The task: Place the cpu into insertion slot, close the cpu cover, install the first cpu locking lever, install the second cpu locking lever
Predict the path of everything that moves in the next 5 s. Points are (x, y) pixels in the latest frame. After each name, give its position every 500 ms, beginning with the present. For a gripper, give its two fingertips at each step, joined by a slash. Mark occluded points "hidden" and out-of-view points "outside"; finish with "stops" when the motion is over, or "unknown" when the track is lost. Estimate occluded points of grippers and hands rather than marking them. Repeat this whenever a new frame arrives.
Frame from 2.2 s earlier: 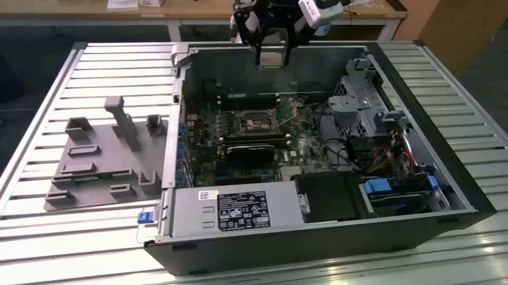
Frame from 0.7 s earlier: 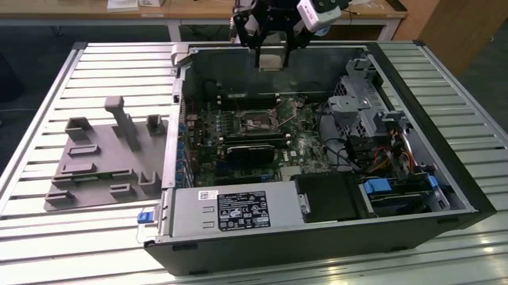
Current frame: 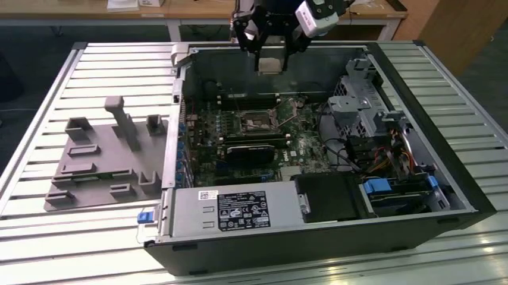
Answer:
silver square CPU: (270, 66) (269, 70) (268, 74) (268, 76) (267, 78) (267, 81) (266, 83) (266, 85) (265, 86) stops
gripper: (280, 74)/(258, 74) (279, 78)/(257, 78) (278, 82)/(256, 82) (278, 84)/(256, 83) (279, 87)/(257, 85) (278, 90)/(257, 87) (278, 92)/(257, 88) (277, 94)/(256, 89) (277, 96)/(256, 90) (276, 98)/(256, 91) (275, 100)/(256, 92)

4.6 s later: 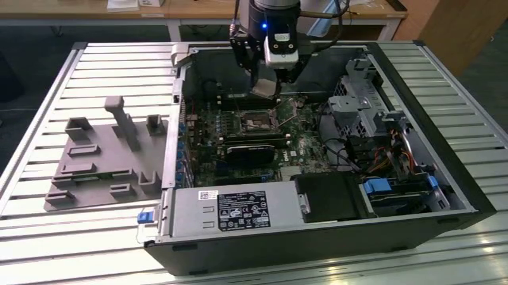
silver square CPU: (264, 88) (264, 91) (263, 93) (263, 95) (262, 96) (262, 98) (261, 100) (261, 103) (261, 105) (261, 107) (260, 110)
gripper: (276, 98)/(256, 91) (275, 100)/(256, 92) (275, 103)/(257, 94) (274, 105)/(257, 96) (274, 108)/(258, 97) (273, 110)/(258, 99) (272, 112)/(259, 101) (272, 115)/(259, 103) (271, 118)/(260, 105) (269, 120)/(260, 106) (268, 122)/(259, 109)

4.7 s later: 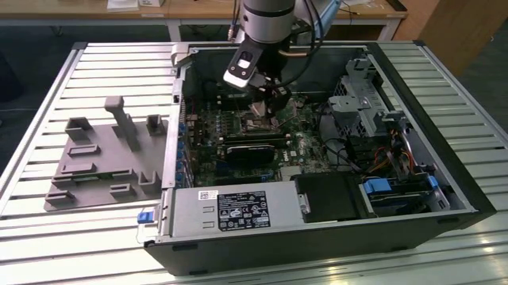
gripper: (269, 121)/(259, 107) (267, 123)/(259, 109) (266, 125)/(259, 111) (265, 127)/(260, 113) (264, 129)/(260, 114) stops

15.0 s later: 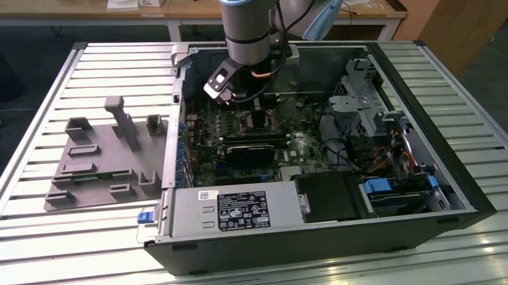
gripper: (259, 131)/(256, 115) (259, 130)/(256, 115) (258, 128)/(257, 119) (258, 126)/(257, 121) (258, 123)/(258, 123) stops

